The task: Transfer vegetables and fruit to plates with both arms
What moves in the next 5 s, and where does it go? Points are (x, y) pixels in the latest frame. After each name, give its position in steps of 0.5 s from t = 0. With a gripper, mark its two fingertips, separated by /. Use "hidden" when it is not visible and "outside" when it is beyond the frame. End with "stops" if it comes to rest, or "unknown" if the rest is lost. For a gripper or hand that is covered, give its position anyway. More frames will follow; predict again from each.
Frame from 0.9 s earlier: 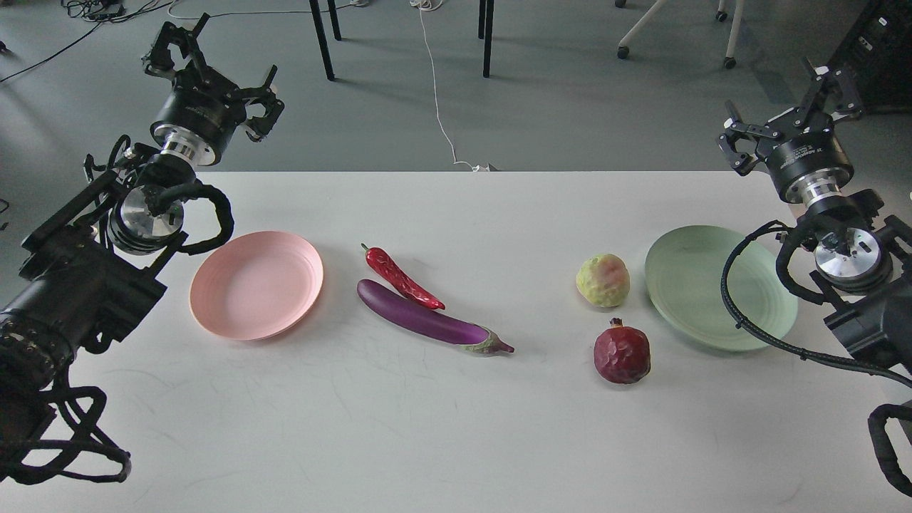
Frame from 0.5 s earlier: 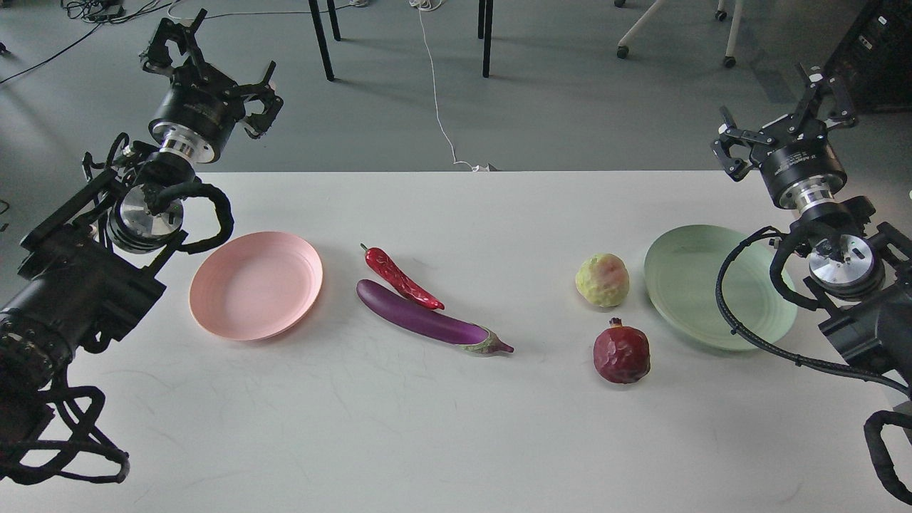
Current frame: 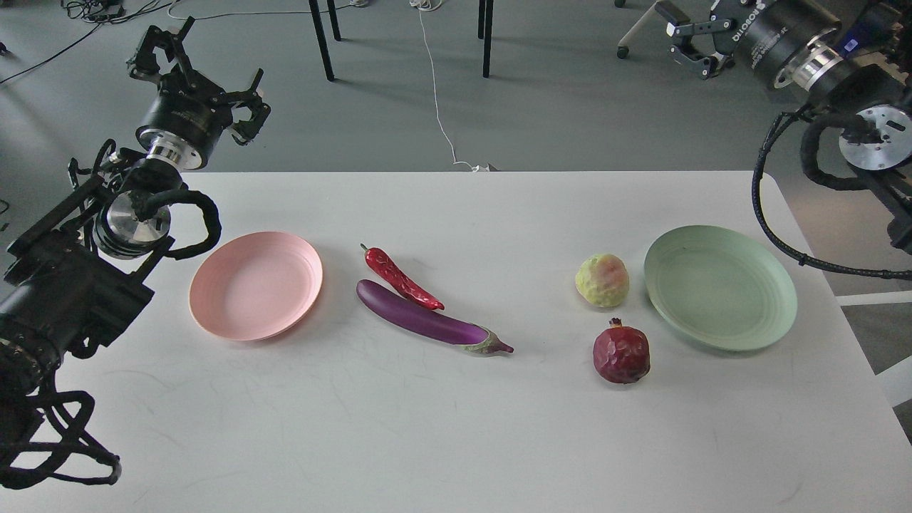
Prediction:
yellow-green peach: (603, 281) (603, 281) (603, 281) (608, 287) (640, 299) (711, 281) (766, 273) (754, 277) (747, 279) stops
robot's left gripper: (194, 21)/(259, 67) (168, 8)/(236, 56) (164, 8)/(233, 55) (165, 8)/(234, 55) (140, 6)/(212, 54) (141, 6)/(213, 54) (154, 8)/(223, 57) (152, 5)/(222, 54) (148, 5)/(218, 54) (109, 4)/(183, 53) (110, 4)/(184, 54)
robot's right gripper: outside (444, 119)/(492, 134) (544, 257)/(582, 232) (579, 285)/(613, 263) (603, 299)/(623, 286) (654, 198)/(679, 190) (737, 259)/(780, 254) (715, 244)/(766, 239) (624, 213)/(669, 202) (575, 328)/(609, 295) (588, 345)/(620, 311)

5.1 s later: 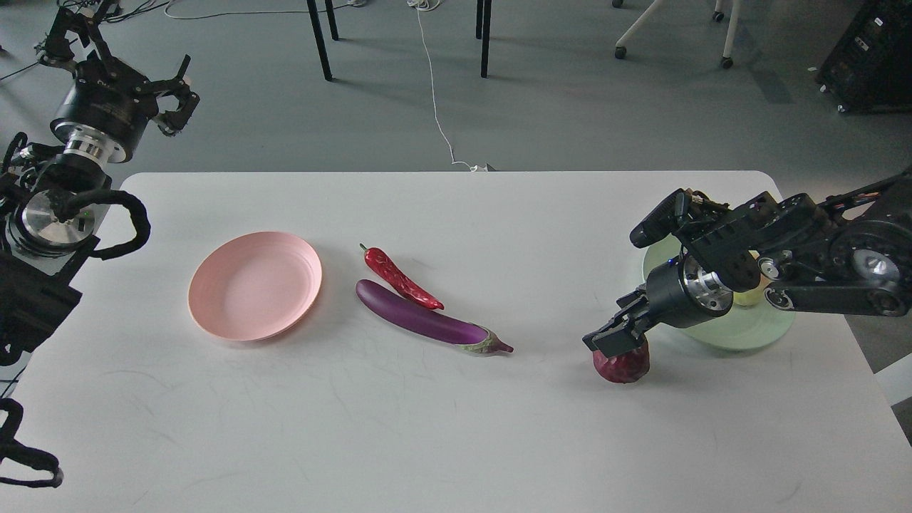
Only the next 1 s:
dark red pomegranate: (621, 353) (626, 361) (606, 329)
robot's right gripper: (589, 345)/(621, 311) (614, 378)/(643, 346) (597, 342)/(617, 322)

